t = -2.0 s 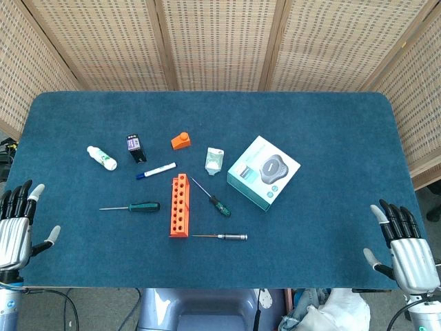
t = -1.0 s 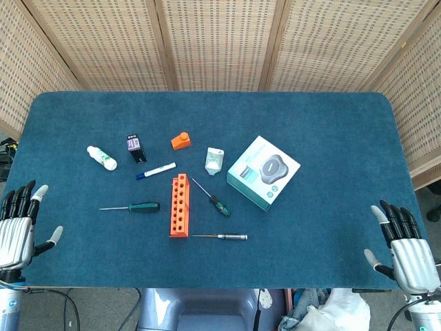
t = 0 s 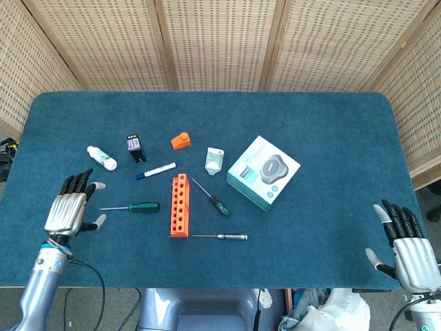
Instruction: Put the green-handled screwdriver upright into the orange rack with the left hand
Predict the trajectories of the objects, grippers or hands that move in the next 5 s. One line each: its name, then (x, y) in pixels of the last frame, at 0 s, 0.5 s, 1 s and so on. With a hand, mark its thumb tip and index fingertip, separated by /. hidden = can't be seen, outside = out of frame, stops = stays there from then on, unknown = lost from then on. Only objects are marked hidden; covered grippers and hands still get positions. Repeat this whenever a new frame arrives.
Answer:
green-handled screwdriver: (134, 208) (134, 208) (134, 208) (134, 208) (134, 208) (132, 206) (131, 197) (145, 183) (168, 184) (180, 188) (178, 188)
left hand: (105, 216)/(104, 186) (133, 214)/(134, 191) (139, 216)/(141, 197) (145, 214)/(146, 195) (148, 213)/(149, 198) (148, 210)/(147, 198) (146, 200)/(142, 186) (151, 189)/(144, 174) (172, 190)/(165, 174) (183, 194)/(177, 178) (181, 194)/(174, 179)
right hand: (367, 250)/(375, 205) (371, 248)/(380, 204) stops

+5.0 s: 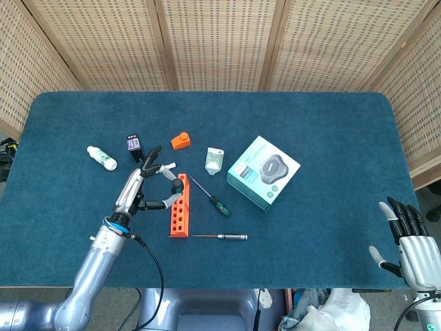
green-handled screwdriver: (178, 188) (176, 187) (179, 188) (179, 192) (177, 196) (177, 200) (178, 203) (178, 205) (180, 201) (180, 205) (181, 206)
left hand: (181, 194)/(174, 179) (179, 193)/(174, 177) (182, 194)/(176, 178) (181, 198)/(176, 183) (179, 202)/(174, 187) (178, 205)/(173, 191) (179, 209)/(173, 194) (180, 210)/(175, 196) (179, 209)/(177, 189) (180, 209)/(177, 178) (175, 209)/(174, 173)

